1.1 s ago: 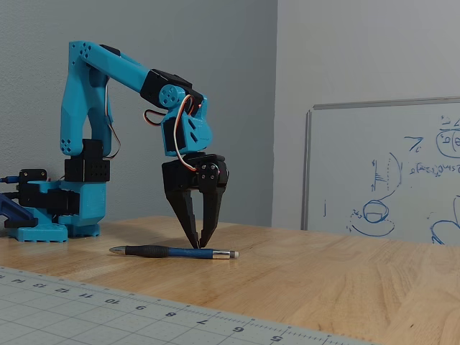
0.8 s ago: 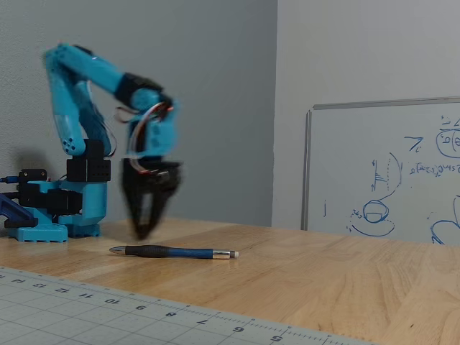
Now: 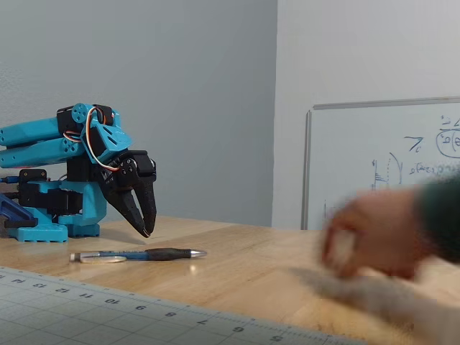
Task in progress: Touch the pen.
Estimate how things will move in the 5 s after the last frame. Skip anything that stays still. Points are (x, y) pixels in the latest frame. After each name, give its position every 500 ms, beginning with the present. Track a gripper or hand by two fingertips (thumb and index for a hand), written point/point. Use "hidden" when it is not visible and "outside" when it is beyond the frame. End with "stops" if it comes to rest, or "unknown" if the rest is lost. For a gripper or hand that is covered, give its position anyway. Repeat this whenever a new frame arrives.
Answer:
blue and black pen: (138, 256) (236, 262) (265, 264) stops
human hand: (341, 275)/(325, 262) (267, 266)/(275, 255) outside outside outside outside outside outside outside outside outside
gripper: (150, 236)/(150, 236) (150, 236)/(150, 236) (150, 236)/(150, 236) (150, 236)/(150, 236) (150, 236)/(150, 236) (167, 225)/(167, 225) (203, 206)/(203, 206) (243, 232)/(243, 232) (249, 250)/(249, 250) (248, 253)/(248, 253) (253, 252)/(253, 252)

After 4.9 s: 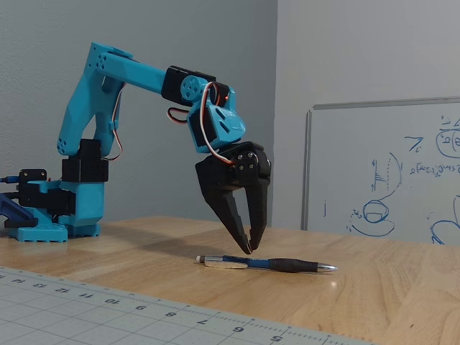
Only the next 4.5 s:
gripper: (253, 252)/(253, 252) (248, 264)/(248, 264) (244, 264)/(244, 264) (251, 250)/(251, 250) (253, 249)/(253, 249) (251, 250)/(251, 250) (251, 250)/(251, 250) (251, 250)/(251, 250) (245, 255)/(245, 255) (244, 255)/(244, 255)

